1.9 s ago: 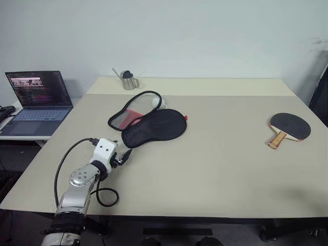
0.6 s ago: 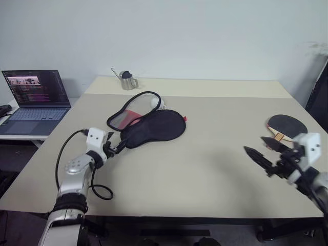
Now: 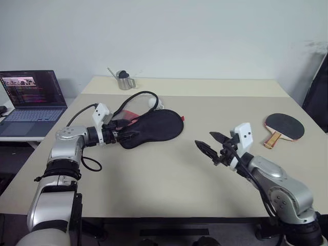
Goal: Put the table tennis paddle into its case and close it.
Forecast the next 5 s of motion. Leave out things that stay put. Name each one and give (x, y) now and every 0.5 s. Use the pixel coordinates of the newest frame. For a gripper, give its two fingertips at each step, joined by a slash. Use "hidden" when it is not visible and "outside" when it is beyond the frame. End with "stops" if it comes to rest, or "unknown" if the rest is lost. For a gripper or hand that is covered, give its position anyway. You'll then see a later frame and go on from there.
black and red paddle case: (145, 120) (145, 120) (146, 120) (148, 120) (163, 115) (177, 115) (181, 120) stops
white zipper charm: (155, 103) (155, 103) (157, 103) (159, 103) (161, 102) stops
left gripper: (132, 121)/(139, 133) (136, 130)/(146, 142) (140, 134)/(151, 146) (146, 136)/(153, 143) (172, 130)/(175, 133) (193, 127)/(196, 129) (195, 118)/(205, 127) (165, 106)/(177, 119) (160, 110)/(170, 124) (162, 109)/(171, 124) (163, 110)/(173, 125)
right gripper: (195, 140)/(210, 132) (191, 150)/(205, 137) (192, 149)/(206, 136) (202, 142)/(217, 130) (212, 140)/(229, 129) (215, 142)/(232, 132) (215, 142)/(232, 132) (209, 131)/(226, 126) (192, 138)/(206, 128) (185, 142)/(197, 129) (184, 142)/(189, 136)

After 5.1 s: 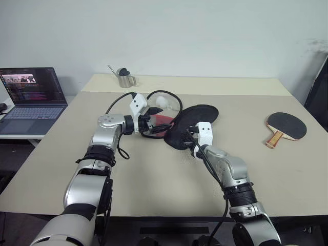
black and red paddle case: (180, 120) (185, 127) (201, 130) (205, 128) (205, 130) stops
table tennis paddle: (285, 128) (285, 128) (285, 128) (285, 128) (285, 128) (284, 128) (285, 127) (282, 128) (277, 136) (268, 143) (266, 146)
white zipper charm: (162, 102) (164, 105) (175, 109) (177, 110) (177, 110) (177, 110) hidden hidden hidden hidden hidden
left gripper: (163, 110)/(173, 125) (169, 117)/(175, 134) (175, 120)/(181, 137) (179, 120)/(185, 137) (178, 120)/(185, 136) (186, 119)/(192, 136) (201, 114)/(206, 134) (203, 116)/(208, 136) (204, 122)/(208, 144) (208, 128)/(210, 150) (208, 130)/(210, 152)
right gripper: (184, 142)/(188, 137) (199, 147)/(202, 145) (227, 148)/(230, 145) (235, 143)/(237, 140) (241, 136)/(252, 123) (252, 136)/(266, 126) (258, 135)/(279, 132) (268, 139)/(277, 139) (273, 154)/(282, 152) (268, 163)/(279, 159) (266, 163)/(278, 157)

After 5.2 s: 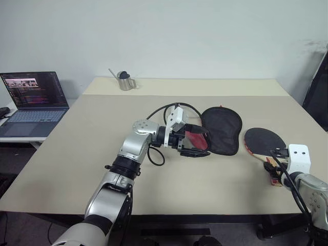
table tennis paddle: (266, 147) (268, 146) (270, 144) (274, 130) (230, 121) (222, 122) stops
left gripper: (209, 131)/(211, 153) (207, 130)/(209, 152) (204, 129)/(207, 151) (192, 122)/(195, 143) (185, 120)/(191, 139) (186, 121)/(191, 140) stops
right gripper: (264, 163)/(278, 157) (267, 164)/(279, 159) (269, 163)/(280, 160) (272, 150)/(282, 148) (230, 140)/(239, 137) (220, 138)/(229, 136) stops

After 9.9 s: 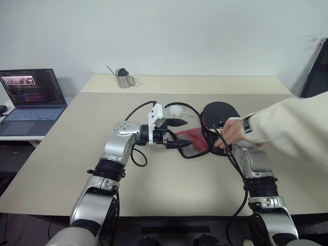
table tennis paddle: (220, 122) (219, 121) (226, 119) (221, 125) stops
left gripper: (188, 122)/(193, 142) (188, 123)/(193, 142) (186, 122)/(192, 141) (186, 123)/(192, 141) (186, 123)/(192, 141) (186, 123)/(191, 142) (186, 123)/(191, 142) (179, 123)/(186, 140) (155, 122)/(166, 134) (155, 126)/(167, 137) (169, 127)/(179, 137)
right gripper: (217, 139)/(228, 137) (216, 138)/(228, 136) (226, 133)/(238, 130) (229, 124)/(244, 120) (222, 128)/(240, 123) (222, 129)/(239, 124) (221, 130)/(239, 124) (216, 133)/(234, 128) (212, 143)/(230, 134) (219, 143)/(235, 135) (223, 144)/(240, 136)

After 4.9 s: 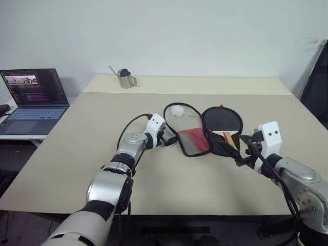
black and red paddle case: (204, 130) (212, 128) (222, 128) (222, 129) (224, 129) (222, 129) (219, 128) stops
left gripper: (167, 128)/(178, 138) (186, 124)/(198, 135) (207, 120)/(221, 133) (201, 119)/(212, 133) (180, 114)/(188, 130) (185, 112)/(193, 129) (186, 112)/(194, 129) (186, 112)/(193, 129) (183, 114)/(190, 132) (182, 116)/(189, 133) (183, 118)/(190, 135)
right gripper: (222, 143)/(239, 135) (226, 144)/(244, 137) (229, 144)/(249, 138) (231, 143)/(252, 139) (235, 129)/(255, 121) (232, 134)/(248, 124) (227, 134)/(240, 123) (224, 135)/(234, 123) (224, 136)/(232, 127) (224, 136)/(234, 127) (224, 136)/(235, 126)

